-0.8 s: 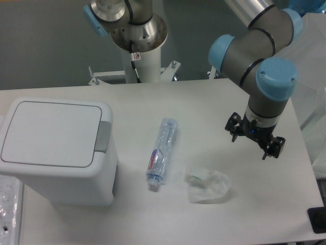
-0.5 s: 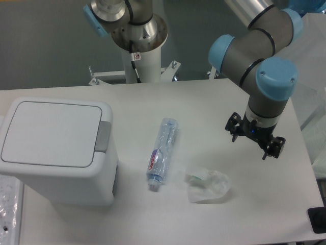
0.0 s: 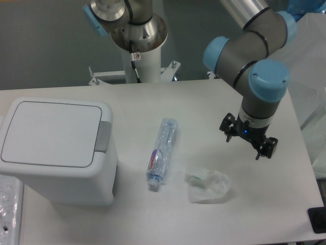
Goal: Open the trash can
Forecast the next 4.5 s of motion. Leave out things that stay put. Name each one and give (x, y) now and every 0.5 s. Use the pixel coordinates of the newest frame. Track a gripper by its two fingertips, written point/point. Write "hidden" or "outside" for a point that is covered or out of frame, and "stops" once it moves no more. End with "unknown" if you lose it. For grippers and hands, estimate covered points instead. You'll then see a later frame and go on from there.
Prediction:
white trash can lid: (51, 134) (51, 134) (51, 134) (51, 134) (51, 134) (51, 134) (51, 134) (41, 129) (25, 121) (9, 113)
gripper: (257, 157)/(229, 140) (242, 166)/(210, 157) (211, 164)/(177, 157) (190, 157)/(153, 151) (152, 157)/(115, 147) (144, 157)/(107, 146) (140, 149)/(104, 138) (140, 150)/(103, 139) (140, 150)/(104, 140) (178, 148)/(140, 141)

